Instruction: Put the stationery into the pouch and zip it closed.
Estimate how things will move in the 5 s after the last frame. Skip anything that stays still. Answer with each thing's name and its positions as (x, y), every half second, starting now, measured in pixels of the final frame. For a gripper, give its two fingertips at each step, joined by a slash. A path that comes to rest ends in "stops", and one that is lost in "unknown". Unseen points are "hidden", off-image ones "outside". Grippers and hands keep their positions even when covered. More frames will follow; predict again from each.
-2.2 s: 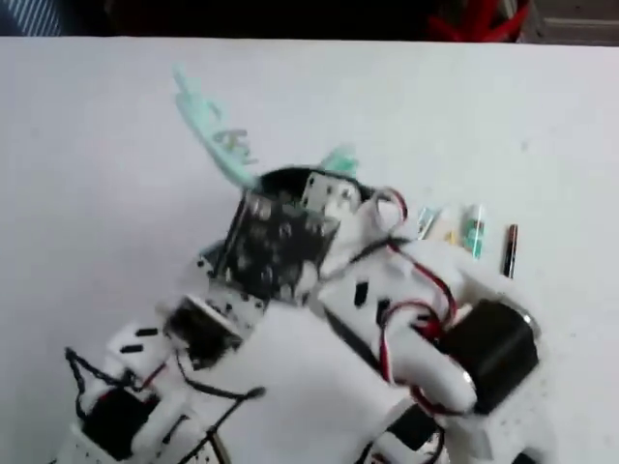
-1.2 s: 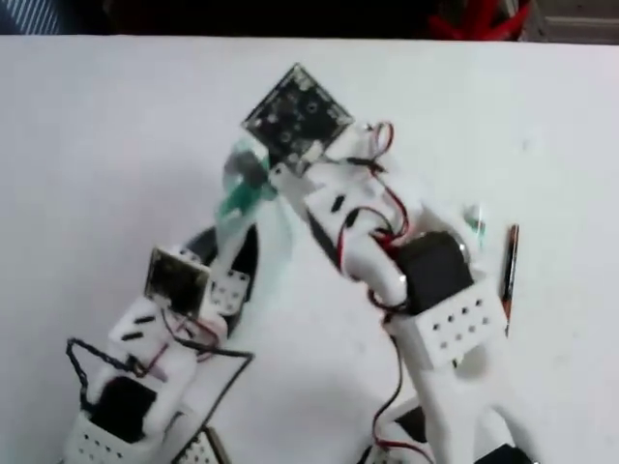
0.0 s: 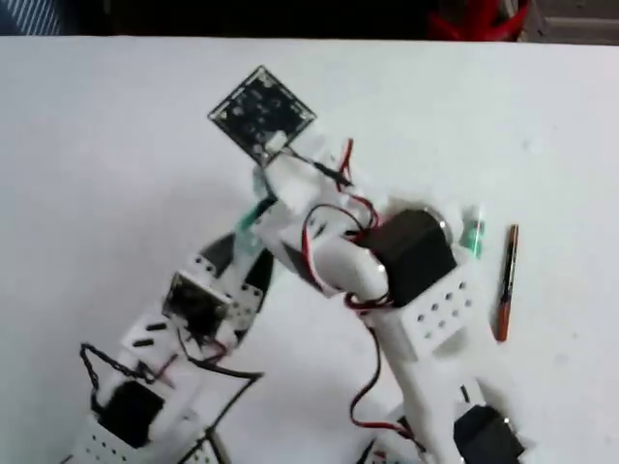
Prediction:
mint green zipper pouch: (263, 227) (264, 231) (267, 227) (270, 222) (271, 217) stops
red and black pen: (508, 282) (508, 282) (508, 282) (508, 282) (508, 282) (508, 282) hidden hidden hidden hidden (518, 250)
left gripper: (247, 229)/(269, 246) (248, 247)/(298, 279) (244, 246)/(282, 265) (241, 245)/(266, 250) (241, 245)/(266, 250) (241, 246)/(267, 251) (243, 237)/(268, 245) stops
right gripper: (257, 174)/(269, 167) (251, 172)/(263, 165) (259, 149)/(270, 142) (266, 126)/(278, 119) (289, 106)/(301, 100) (318, 114)/(330, 108) (412, 132)/(455, 126) (480, 197)/(515, 199) (500, 250)/(524, 255) (511, 245)/(522, 246) (509, 196)/(522, 197)

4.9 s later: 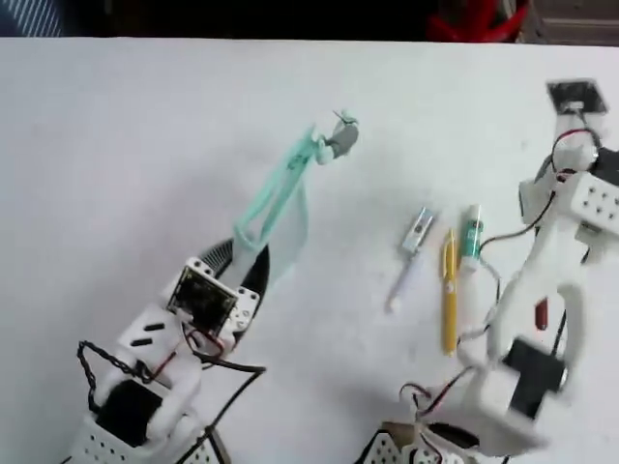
mint green zipper pouch: (274, 213) (274, 213) (274, 213) (274, 213) (274, 213) (274, 213) (274, 213) (274, 213) (274, 213) (279, 217) (290, 228)
red and black pen: (542, 263) (424, 197) (306, 131) (255, 121) (258, 152) (269, 185) (268, 187) (270, 188) (274, 189) hidden hidden
left gripper: (243, 237)/(268, 245) (243, 237)/(268, 245) (243, 238)/(268, 245) (243, 238)/(268, 247) (243, 238)/(269, 248) (243, 238)/(268, 246) (243, 238)/(268, 246) (243, 238)/(268, 246) (243, 238)/(268, 246) (246, 237)/(279, 250) (251, 237)/(291, 256)
right gripper: (535, 210)/(547, 212) (406, 141)/(422, 138) (276, 73)/(296, 64) (225, 66)/(246, 56) (239, 108)/(261, 100) (262, 156)/(285, 150) (262, 161)/(285, 155) (278, 150)/(309, 142) (297, 135)/(338, 124) (299, 119)/(348, 105) (310, 125)/(362, 110)

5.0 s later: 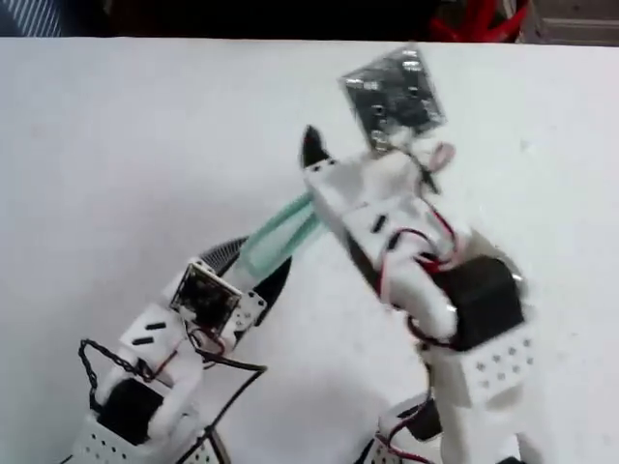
right gripper: (310, 125)/(362, 110) (444, 170)/(490, 168) (428, 237)/(464, 236) (427, 246)/(461, 246) (427, 246)/(461, 246) (427, 246)/(461, 246) (427, 246)/(461, 246) (427, 246)/(461, 246) (427, 246)/(461, 246) (427, 246)/(461, 246) (419, 244)/(453, 243)

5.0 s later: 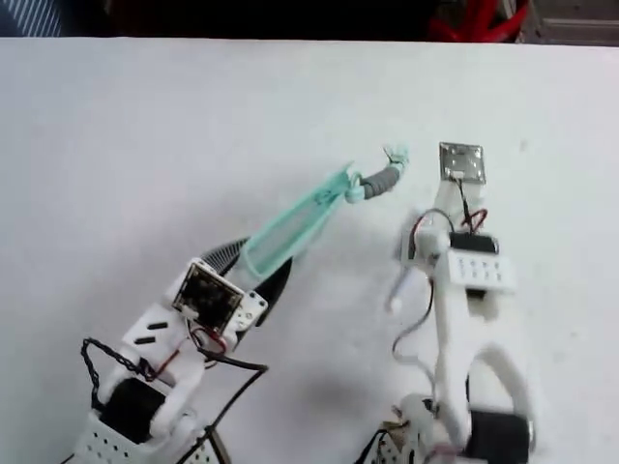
mint green zipper pouch: (290, 228) (290, 228) (290, 228) (290, 228) (290, 228) (290, 228) (290, 228) (290, 228) (290, 228) (287, 226) (274, 217)
left gripper: (251, 238)/(292, 257) (251, 238)/(292, 257) (251, 238)/(292, 257) (251, 238)/(292, 257) (251, 238)/(292, 257) (251, 238)/(292, 257) (251, 238)/(292, 257) (251, 238)/(292, 257) (251, 238)/(292, 257) (248, 238)/(290, 257) (234, 238)/(273, 249)

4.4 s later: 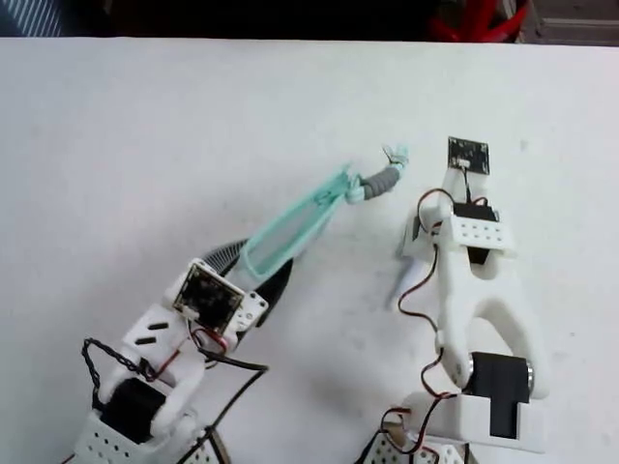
mint green zipper pouch: (290, 228) (277, 219) (263, 210) (260, 208) (260, 208) (260, 208) (260, 208) (260, 208) (260, 208) (260, 208) (267, 209)
small clear stationery case: hidden hidden (418, 231) (418, 231) (418, 231) (411, 220) (405, 211) (401, 212) (400, 213) (401, 213) (403, 201)
white pen: (417, 260) (417, 260) (417, 260) (417, 260) (417, 260) hidden hidden (446, 287) stops
left gripper: (251, 238)/(293, 258) (237, 238)/(276, 251) (223, 238)/(260, 243) (221, 237)/(256, 240) (221, 237)/(256, 240) (221, 237)/(256, 240) (221, 237)/(256, 240) (221, 237)/(256, 240) (221, 236)/(257, 239) (221, 235)/(257, 238) (226, 233)/(270, 243)
right gripper: (417, 246)/(449, 247) (417, 235)/(449, 238) (417, 225)/(450, 229) (419, 223)/(452, 226) (412, 207)/(446, 210) (411, 207)/(443, 211) (412, 209)/(443, 213) (398, 210)/(430, 206) (390, 212)/(415, 205) (391, 210)/(410, 206) (393, 191)/(411, 188)

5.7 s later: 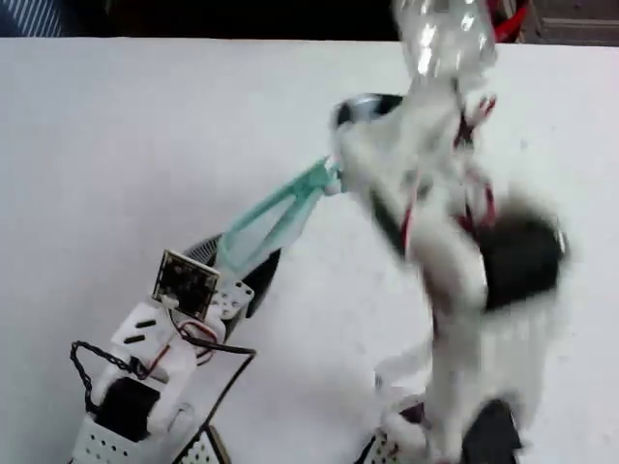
mint green zipper pouch: (272, 223) (270, 223) (267, 222) (268, 222) (265, 215) (271, 223) (277, 233) (271, 226) (265, 220) (259, 221) (256, 226)
small clear stationery case: (372, 130) (262, 166) (257, 178) (269, 191) (254, 177) (256, 188) (262, 205) (257, 204) (257, 213) (248, 224) hidden
left gripper: (227, 233)/(280, 248) (226, 233)/(278, 249) (223, 233)/(273, 248) (224, 232)/(271, 250) (229, 239)/(267, 255) (235, 243)/(277, 268) (230, 242)/(268, 265) (225, 243)/(259, 260) (224, 242)/(258, 256) (217, 239)/(261, 249) (211, 237)/(270, 245)
right gripper: (342, 104)/(374, 97) (233, 149)/(260, 134) (231, 160)/(254, 148) (244, 172)/(267, 161) (227, 159)/(250, 147) (228, 171)/(251, 159) (235, 190)/(256, 176) (230, 192)/(251, 175) (240, 211)/(262, 190) (267, 209)/(302, 189) (303, 170)/(354, 158)

